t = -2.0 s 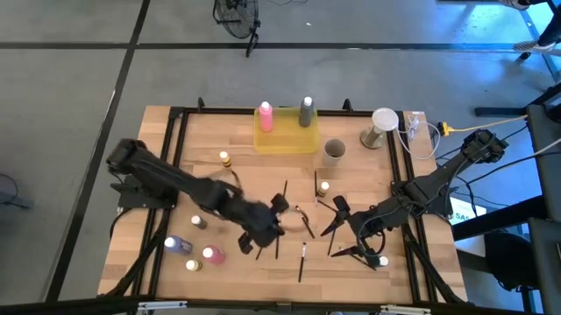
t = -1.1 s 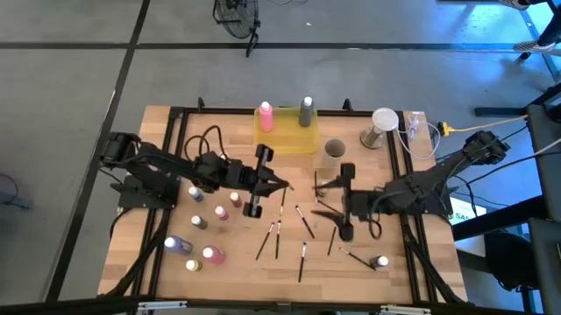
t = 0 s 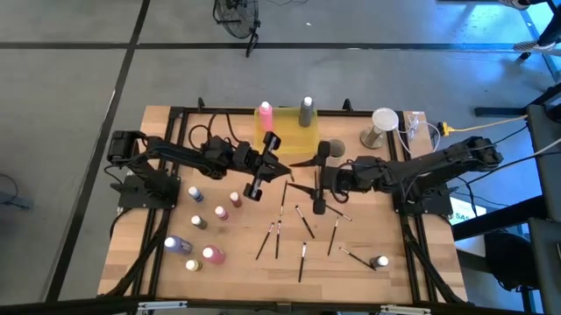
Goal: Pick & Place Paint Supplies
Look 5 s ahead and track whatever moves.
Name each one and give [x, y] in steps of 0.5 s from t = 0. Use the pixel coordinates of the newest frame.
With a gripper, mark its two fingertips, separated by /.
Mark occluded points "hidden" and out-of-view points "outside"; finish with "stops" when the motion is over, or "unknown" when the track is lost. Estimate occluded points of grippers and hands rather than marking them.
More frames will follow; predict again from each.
black paintbrush: [291, 173] [291, 173] [291, 173] [292, 173] [298, 172] [338, 155] [386, 136] [379, 145] [368, 147] [360, 145] [355, 144]
robot's left gripper: [289, 171]/[289, 171] [290, 171]/[290, 171] [290, 173]/[290, 173] [292, 171]/[290, 175] [292, 154]/[287, 165] [289, 149]/[284, 158] [291, 150]/[286, 158] [293, 152]/[289, 160] stops
robot's right gripper: [287, 183]/[289, 166] [287, 175]/[288, 168] [287, 174]/[287, 172] [287, 174]/[287, 172] [297, 173]/[297, 171] [336, 153]/[337, 152] [383, 135]/[384, 134] [374, 146]/[374, 145] [364, 149]/[364, 148] [358, 145]/[359, 144] [353, 142]/[354, 141]

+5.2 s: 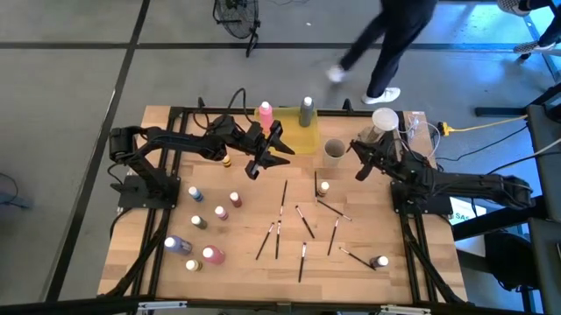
black paintbrush: [353, 144] [345, 144] [341, 144] [339, 144] [339, 145] [339, 145] [336, 147] [333, 151] stops
robot's right gripper: [350, 142]/[351, 141] [344, 142]/[345, 141] [338, 141]/[339, 140] [337, 141]/[338, 140] [337, 141]/[338, 140] [337, 142]/[338, 139] [336, 143]/[339, 139] [335, 143]/[341, 135] [331, 166]/[332, 154] [329, 187]/[327, 175] [329, 191]/[327, 180]

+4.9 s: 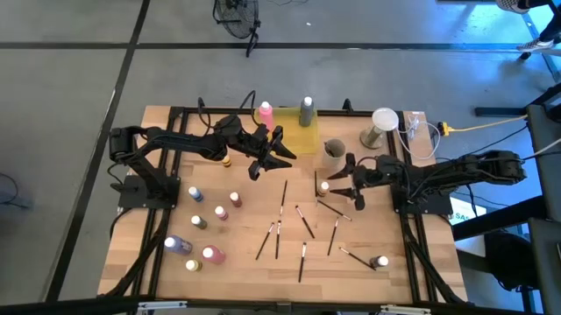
black paintbrush: [316, 187] [316, 187] [316, 187] [315, 187] [314, 187] [313, 187] [308, 187] [303, 187] stops
small tan paint bottle: [323, 190] [323, 190] [323, 190] [322, 190] [322, 189] [322, 189] [322, 188] [318, 191] [314, 195] [313, 200] [313, 200]
robot's left gripper: [296, 158]/[292, 165] [296, 158]/[292, 165] [296, 158]/[292, 165] [296, 158]/[292, 165] [296, 158]/[292, 165] [296, 158]/[292, 165] [296, 158]/[292, 165] [296, 160]/[293, 167] [299, 169]/[297, 177] [298, 176]/[294, 184] [301, 171]/[295, 185]
robot's right gripper: [329, 191]/[327, 179] [329, 190]/[328, 179] [329, 193]/[328, 182] [329, 192]/[328, 180] [327, 193]/[326, 181] [320, 190]/[320, 179] [320, 188]/[320, 181] [319, 189]/[319, 182] [312, 197]/[311, 190] [312, 202]/[310, 195] [312, 202]/[310, 195]

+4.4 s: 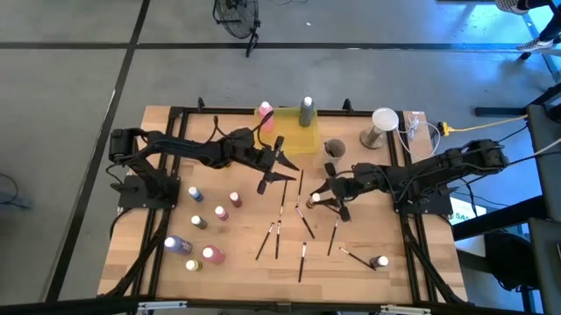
small tan paint bottle: [313, 200] [313, 200] [312, 199] [312, 199] [310, 195] [308, 191] [307, 190] stops
robot's left gripper: [299, 172]/[296, 180] [300, 173]/[295, 185] [302, 167]/[296, 185] [306, 180]/[301, 197] [308, 184]/[304, 200] [309, 180]/[306, 197] [309, 179]/[306, 196] [309, 180]/[306, 197] [310, 178]/[307, 196] [310, 180]/[307, 195] [309, 183]/[308, 192]
robot's right gripper: [312, 202]/[310, 195] [312, 202]/[310, 195] [312, 202]/[310, 195] [311, 201]/[309, 194] [310, 196]/[308, 189] [309, 194]/[308, 186] [306, 192]/[305, 185] stops

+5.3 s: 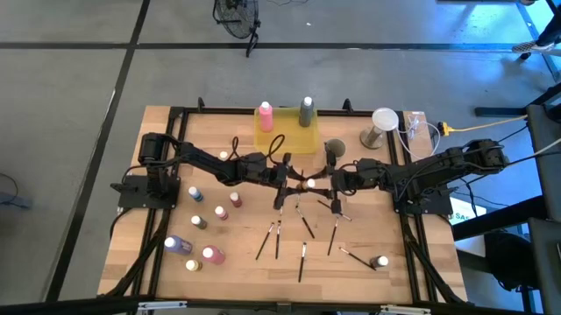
small tan paint bottle: [306, 186] [304, 165] [296, 140] [277, 129] [274, 128] [270, 128] [267, 128] stops
robot's left gripper: [309, 182]/[308, 191] [309, 169]/[309, 177] [296, 138]/[299, 144] [278, 127]/[281, 133] [275, 122]/[278, 128] [270, 126]/[271, 132] [270, 129]/[271, 136] stops
robot's right gripper: [305, 190]/[305, 179] [306, 179]/[308, 167] [310, 192]/[310, 180] stops

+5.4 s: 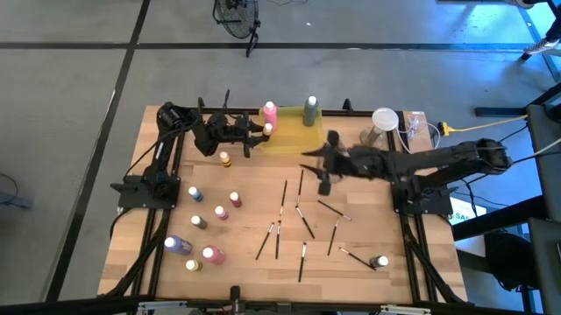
robot's right gripper: [299, 163]/[301, 154] [284, 140]/[286, 135] [277, 133]/[278, 131] [280, 133]/[280, 133] [280, 134]/[280, 134] [278, 134]/[278, 134] stops

